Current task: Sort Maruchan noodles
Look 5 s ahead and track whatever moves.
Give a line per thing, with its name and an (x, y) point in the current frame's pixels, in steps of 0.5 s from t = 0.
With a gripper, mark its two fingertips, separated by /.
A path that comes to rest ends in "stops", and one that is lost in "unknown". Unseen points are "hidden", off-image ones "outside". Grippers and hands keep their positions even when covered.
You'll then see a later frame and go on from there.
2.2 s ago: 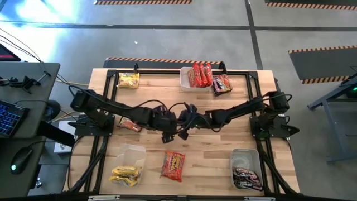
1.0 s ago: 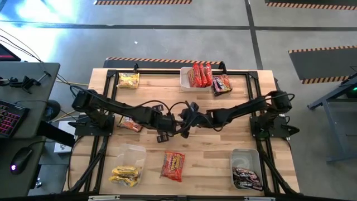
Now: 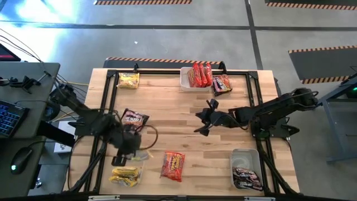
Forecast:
yellow noodle packet: (139, 152) (134, 158) (130, 165) (128, 168) (127, 167) (127, 165) (129, 161) (130, 158) (129, 161) (129, 164) (129, 165)
robot's left gripper: (134, 150)/(134, 151) (125, 156)/(125, 157) (123, 161)/(122, 162) (123, 164)/(121, 169) (121, 165)/(119, 171) (131, 148)/(131, 153) (134, 142)/(134, 149) (135, 144)/(135, 150) (133, 150)/(133, 150) (132, 165)/(132, 165) (133, 170)/(133, 173)
robot's right gripper: (195, 115)/(195, 114) (195, 115)/(195, 115) (195, 115)/(195, 115) (196, 112)/(196, 112) (196, 115)/(196, 115) (191, 121)/(191, 121) stops

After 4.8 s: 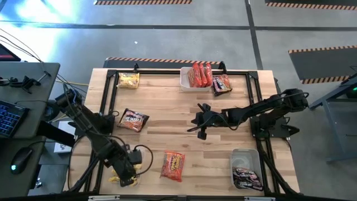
black and orange noodle packet: (133, 121) (133, 121) (133, 121) (133, 121) (133, 120) (133, 120) (139, 121) (147, 124) (150, 126) stops
robot's left gripper: (132, 169)/(132, 170) (132, 170)/(133, 173) (133, 167)/(134, 170) (148, 135)/(148, 136) (146, 118)/(149, 123) (140, 115)/(143, 120) (145, 119)/(145, 120) (156, 126)/(156, 126) (155, 130)/(155, 130) stops
robot's right gripper: (191, 122)/(191, 122) (191, 123)/(191, 123) (191, 123)/(191, 123) (186, 124)/(186, 124) (187, 125)/(187, 125) (188, 124)/(188, 124) (188, 125)/(188, 125) (177, 132)/(177, 132) (168, 129)/(166, 120) (159, 133)/(155, 122) (157, 137)/(152, 130)

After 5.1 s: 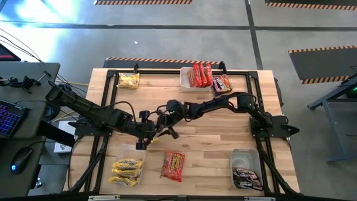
black and orange noodle packet: (151, 128) (156, 127) (180, 127) (218, 139) (235, 158) (247, 171) (249, 173) (248, 173) (249, 173) (249, 173) (245, 167)
robot's left gripper: (155, 132)/(155, 132) (150, 126)/(150, 127) (154, 116)/(155, 118) (156, 111)/(156, 112) stops
robot's right gripper: (157, 136)/(153, 130) (156, 133)/(155, 130) (176, 124)/(175, 121) (222, 139)/(223, 135) (247, 165)/(248, 161) (245, 167)/(245, 164) (247, 171)/(247, 167) (247, 172)/(248, 167) (254, 181)/(254, 172) (244, 161)/(245, 158) (233, 154)/(233, 154)

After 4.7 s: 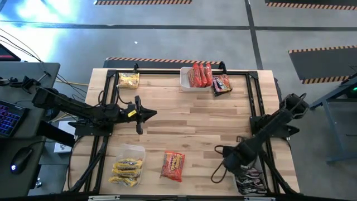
black and orange noodle packet: (249, 173) (243, 164) (241, 161) stops
red noodle packet: (173, 166) (173, 166) (173, 166) (173, 166) (173, 166) (173, 166) (172, 166) (174, 162) (174, 157) (175, 152) (174, 148)
clear bin of black noodle packets: (249, 174) (244, 165) stops
robot's left gripper: (157, 113)/(157, 113) (157, 113)/(157, 113) (157, 113)/(157, 113) (162, 123)/(162, 123) (172, 142)/(171, 146) (170, 151)/(168, 156) (169, 154)/(169, 156) (170, 151)/(170, 151) (171, 143)/(171, 143) (171, 140)/(171, 140) (171, 138)/(171, 138)
robot's right gripper: (239, 159)/(239, 158) (230, 150)/(230, 150) (229, 149)/(229, 149) (209, 139)/(209, 139) (203, 128)/(203, 128) (204, 128)/(204, 128) (204, 127)/(204, 127) (202, 128)/(202, 127) (191, 140)/(192, 135) (180, 151)/(179, 144) (176, 149)/(175, 144)

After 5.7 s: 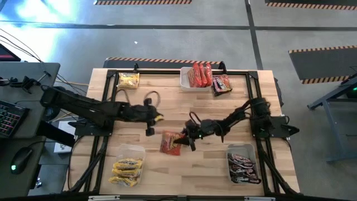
red noodle packet: (172, 143) (186, 103) (194, 79) (192, 79) (191, 78) (190, 77) stops
robot's left gripper: (164, 117)/(164, 120) (157, 108)/(157, 110) (157, 110)/(157, 112) (157, 110)/(157, 112) (157, 110)/(157, 112) (157, 110)/(157, 112) (157, 110)/(157, 112) (157, 110)/(157, 112) (157, 111)/(157, 113) (156, 109)/(156, 111) (141, 91)/(142, 91)
robot's right gripper: (174, 143)/(174, 140) (182, 102)/(184, 100) (191, 74)/(194, 73) (189, 75)/(192, 74) (189, 71)/(192, 70) (188, 71)/(194, 70) (197, 67)/(201, 64) (190, 70)/(191, 70) (187, 61)/(187, 61) (171, 77)/(171, 77) (187, 87)/(187, 87)

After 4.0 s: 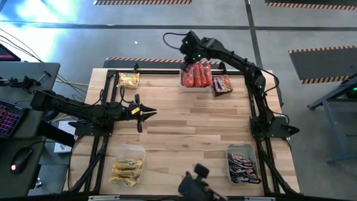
yellow noodle packet: (128, 80) (128, 80) (128, 80) (128, 80) (128, 80) (128, 80) (128, 80) (128, 80) (128, 79) (137, 91) (154, 114)
robot's left gripper: (157, 111)/(157, 113) (156, 109)/(156, 111) (141, 91)/(142, 91) (137, 87)/(140, 91) (134, 88)/(136, 93) (133, 90)/(134, 90) (135, 87)/(135, 88) (134, 84)/(136, 90) (132, 86)/(132, 89) (138, 95)/(138, 95) (154, 123)/(153, 124)
robot's right gripper: (187, 61)/(187, 61) (171, 77)/(171, 77) (187, 87)/(187, 87) (191, 92)/(191, 92) stops

